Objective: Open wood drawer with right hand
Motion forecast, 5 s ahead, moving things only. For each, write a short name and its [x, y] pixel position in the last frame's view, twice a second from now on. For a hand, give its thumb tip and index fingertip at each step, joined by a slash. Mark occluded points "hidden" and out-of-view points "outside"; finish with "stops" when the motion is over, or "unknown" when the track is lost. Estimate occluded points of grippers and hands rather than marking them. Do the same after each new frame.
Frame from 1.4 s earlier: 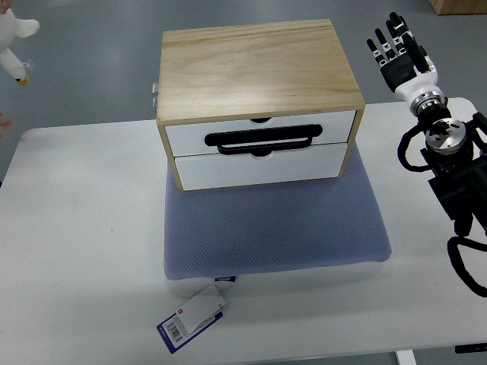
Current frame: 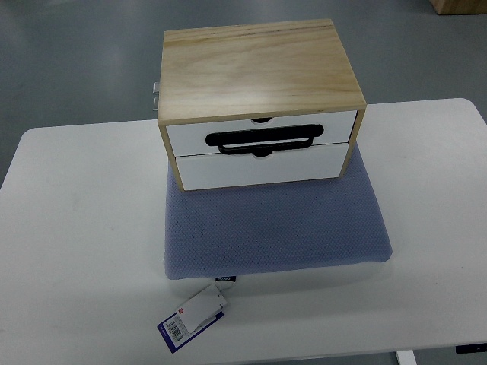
white-fronted wooden drawer with black handle: [257, 105] [257, 105] [257, 105] [257, 105] [257, 106] [259, 111] [259, 107] [260, 111] [261, 116] [263, 128] [264, 135]
black and white robot hand: outside [228, 133]/[221, 85] [240, 165]/[224, 123] [252, 180]/[241, 141] [267, 183]/[256, 147] [269, 186]/[258, 152] [272, 184]/[262, 149] [276, 191]/[266, 154] [281, 199]/[270, 161] [288, 211]/[272, 173] [292, 219]/[273, 182]

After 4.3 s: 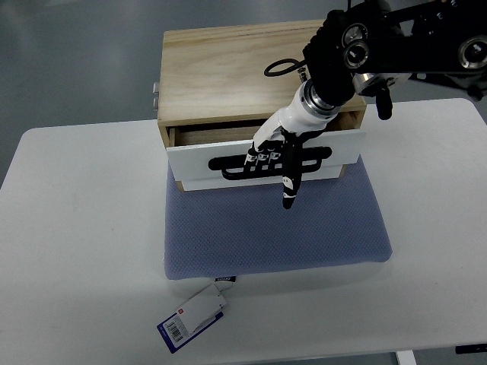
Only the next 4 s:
white-fronted wooden drawer with black handle: [263, 125] [264, 132] [265, 138] stops
black and white robot hand: [287, 208]/[271, 170] [290, 216]/[273, 178] [293, 223]/[274, 186] [295, 229]/[276, 192] [298, 222]/[283, 183] [297, 177]/[286, 136] [293, 120]/[285, 79] outside outside

